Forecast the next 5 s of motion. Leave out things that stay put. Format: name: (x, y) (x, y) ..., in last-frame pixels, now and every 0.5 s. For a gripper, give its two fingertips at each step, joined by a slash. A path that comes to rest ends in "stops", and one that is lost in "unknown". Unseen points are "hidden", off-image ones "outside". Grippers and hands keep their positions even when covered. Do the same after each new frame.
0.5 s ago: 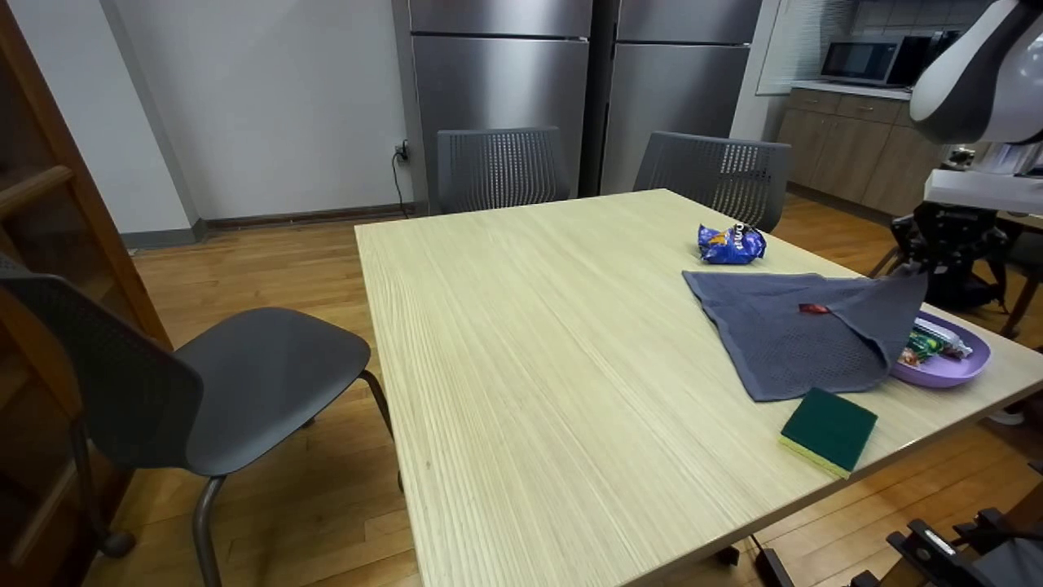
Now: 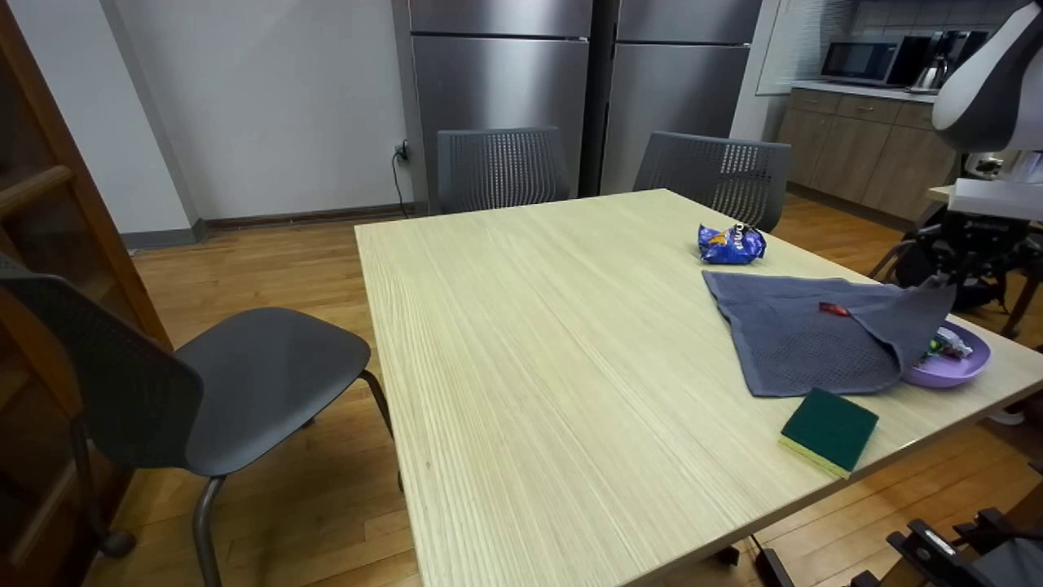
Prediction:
blue-grey towel: (823, 329) (832, 331) (840, 333) stops
gripper: (950, 295)/(947, 295) (973, 306)/(969, 306) (990, 317)/(974, 314) (1016, 318)/(951, 307) (966, 318)/(889, 301) (934, 314)/(862, 295) (919, 312)/(849, 292) (909, 316)/(841, 296) (899, 317)/(839, 299) (876, 316)/(854, 309) (866, 314)/(866, 314)

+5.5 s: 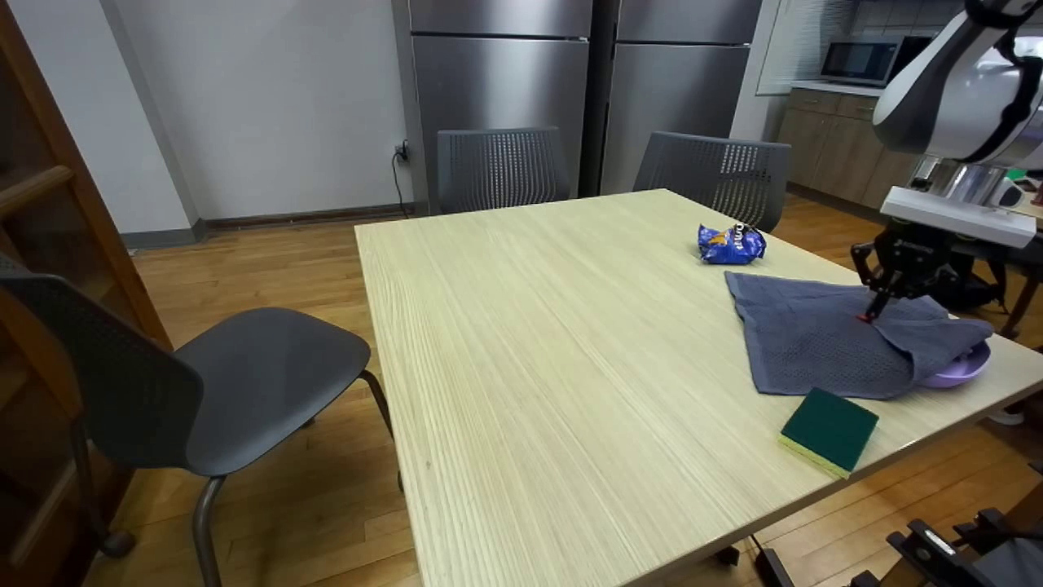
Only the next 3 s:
blue-grey towel: (846, 334) (850, 336) (858, 338) (864, 340) stops
gripper: (873, 316)/(873, 315) (904, 327)/(904, 327) (946, 335)/(945, 334) (979, 349)/(979, 349) (1020, 367)/(983, 355) outside/(969, 339) outside/(965, 322)

